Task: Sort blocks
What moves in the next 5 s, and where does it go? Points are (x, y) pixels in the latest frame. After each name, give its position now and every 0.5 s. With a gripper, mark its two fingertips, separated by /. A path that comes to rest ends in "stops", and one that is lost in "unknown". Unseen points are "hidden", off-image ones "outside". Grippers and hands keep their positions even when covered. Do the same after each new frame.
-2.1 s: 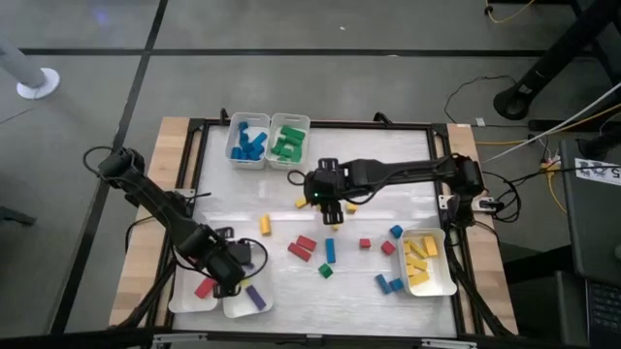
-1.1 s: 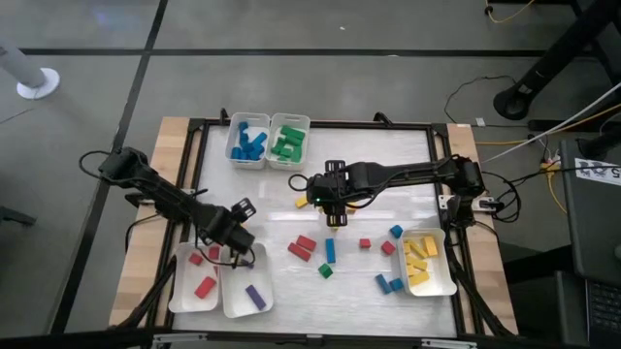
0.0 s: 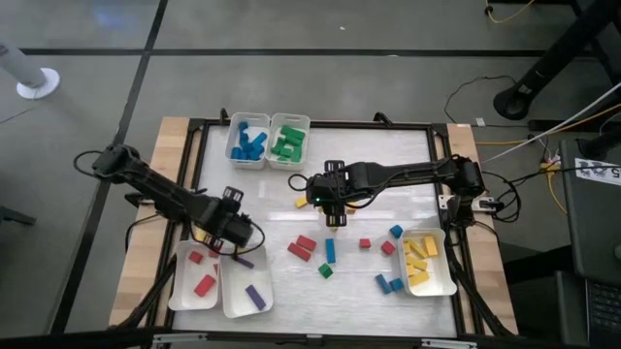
robot's left gripper: (234, 210)/(229, 221) (214, 223)/(222, 232) (197, 230)/(209, 234) (190, 232)/(203, 233) (186, 240)/(199, 241) (197, 244)/(209, 245) (198, 244)/(210, 245) (216, 235)/(227, 234) (214, 224)/(225, 222) (225, 213)/(235, 215) (216, 192)/(223, 200)

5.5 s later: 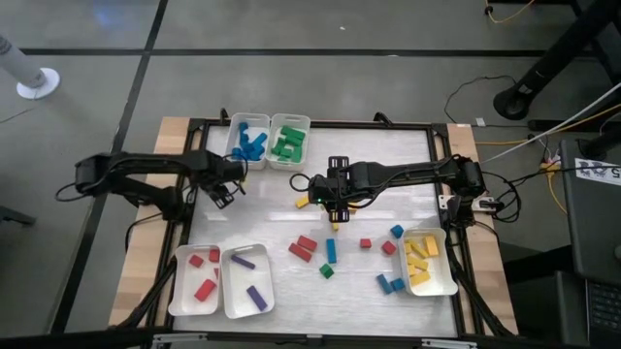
yellow cylinder: hidden hidden hidden hidden (205, 171) (206, 169) (207, 170) (208, 173) (208, 178) (225, 181) (268, 175)
robot's left gripper: (210, 181)/(217, 190) (203, 181)/(210, 188) (210, 180)/(219, 187) (203, 187)/(212, 193) (207, 163)/(216, 170) (203, 161)/(213, 166) (208, 162)/(218, 166) (202, 170)/(212, 174) (207, 174)/(213, 176) (226, 180)/(231, 181) (275, 164)/(277, 166)
robot's right gripper: (331, 195)/(331, 180) (331, 195)/(331, 180) (335, 196)/(335, 180) (335, 195)/(335, 180) (335, 195)/(335, 180) (335, 195)/(335, 180) (337, 195)/(337, 180) (337, 195)/(337, 180) (348, 192)/(348, 177) (368, 180)/(371, 164) (362, 185)/(369, 171)

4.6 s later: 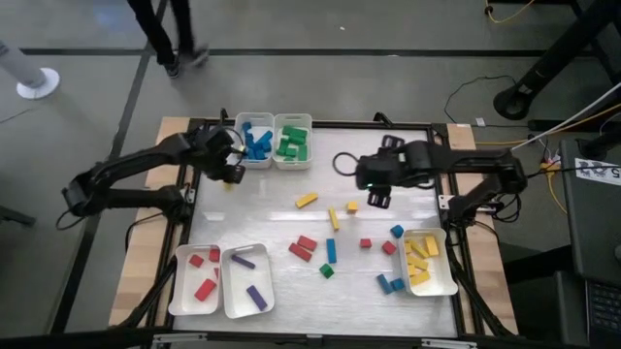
yellow cylinder: (229, 181) (277, 174) (306, 187) (314, 193) (319, 196) (324, 199) (329, 205) (359, 216) (404, 229) (417, 238) (425, 246)
robot's left gripper: (230, 179)/(235, 180) (284, 165)/(285, 169) (311, 184)/(311, 190) (319, 194)/(319, 200) (324, 194)/(323, 200) (328, 194)/(328, 201) (328, 193)/(327, 204) (325, 194)/(324, 207) (323, 202)/(322, 214) stops
robot's right gripper: (371, 178)/(375, 162) (349, 192)/(354, 178) (326, 212)/(325, 198) (320, 215)/(319, 201) (319, 214)/(317, 200) (318, 211)/(318, 203) (319, 214)/(318, 207) (349, 221)/(348, 215) (404, 241)/(404, 237) (423, 240)/(428, 236) (422, 240)/(427, 236)

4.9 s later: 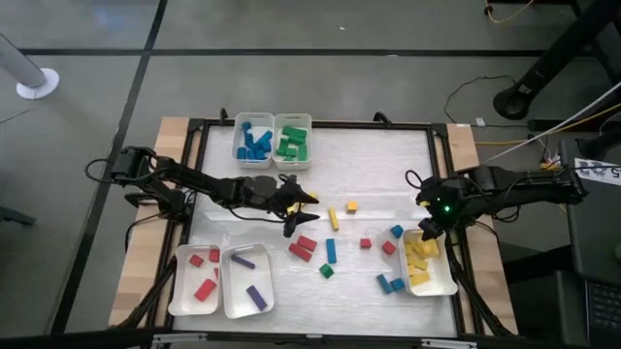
long yellow block: (307, 200) (307, 200) (307, 200) (308, 201) (315, 209) (329, 222) (334, 225) (339, 227) (342, 228) (347, 230) (358, 232)
robot's left gripper: (319, 203)/(320, 216) (305, 188)/(309, 200) (303, 196)/(306, 208) (302, 199)/(304, 208) (306, 207)/(307, 211) (323, 221)/(323, 226) (327, 225)/(326, 229) (331, 226)/(331, 230) (335, 227)/(334, 231) (335, 227)/(334, 232) (334, 227)/(332, 235)
robot's right gripper: (423, 241)/(427, 236) (412, 236)/(416, 231) (389, 219)/(391, 214) (379, 209)/(381, 202) (351, 211)/(352, 201) (343, 216)/(342, 206) (349, 232)/(347, 221) (354, 232)/(353, 221) (348, 232)/(347, 223) (348, 231)/(347, 226) (360, 234)/(360, 229)

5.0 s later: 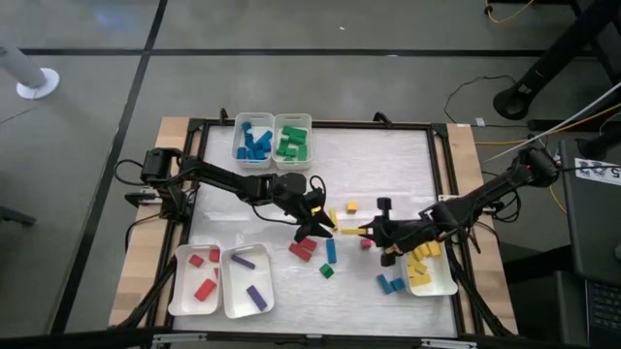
long yellow block: (354, 232) (408, 239) (412, 242) hidden hidden hidden hidden hidden hidden hidden hidden
robot's left gripper: (334, 227)/(332, 235) (333, 227)/(330, 237) (329, 229)/(326, 238) (328, 231)/(325, 240) (312, 239)/(308, 249) (310, 234)/(306, 244) (311, 238)/(306, 248) (314, 237)/(310, 247) (314, 235)/(310, 245) (308, 236)/(305, 244) (309, 235)/(307, 241)
robot's right gripper: (358, 234)/(358, 229) (410, 243)/(410, 238) (423, 248)/(425, 244) (423, 250)/(427, 244) (417, 252)/(424, 241) (406, 250)/(413, 239) (403, 249)/(410, 239) (402, 248)/(409, 238) (402, 248)/(409, 237) (396, 248)/(402, 237) (370, 257)/(372, 244)

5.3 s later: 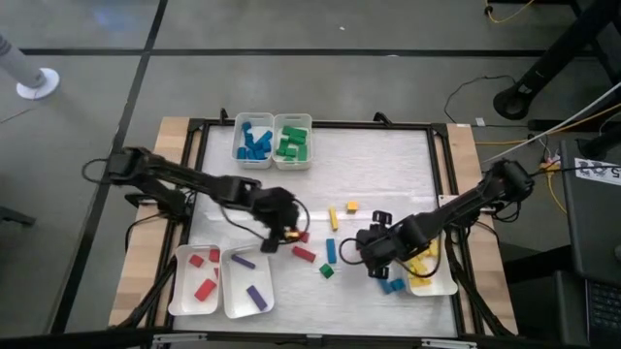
red rectangular block: (299, 235) (216, 266) hidden (192, 275) stops
robot's left gripper: (299, 234)/(296, 240) (214, 264)/(215, 270) (186, 272)/(191, 280) (193, 268)/(198, 278) (204, 260)/(208, 271) (207, 258)/(211, 269) (209, 256)/(213, 267) (211, 254)/(215, 265) (226, 256)/(228, 267) (248, 251)/(249, 264) (275, 228)/(276, 241)
robot's right gripper: (365, 253)/(367, 240) (348, 253)/(348, 240) (329, 256)/(329, 243) (325, 226)/(332, 216) (327, 218)/(334, 209) (331, 218)/(336, 212) (331, 221)/(336, 214) (330, 225)/(338, 215) (333, 223)/(336, 219) (337, 227)/(340, 221) (369, 236)/(372, 229)

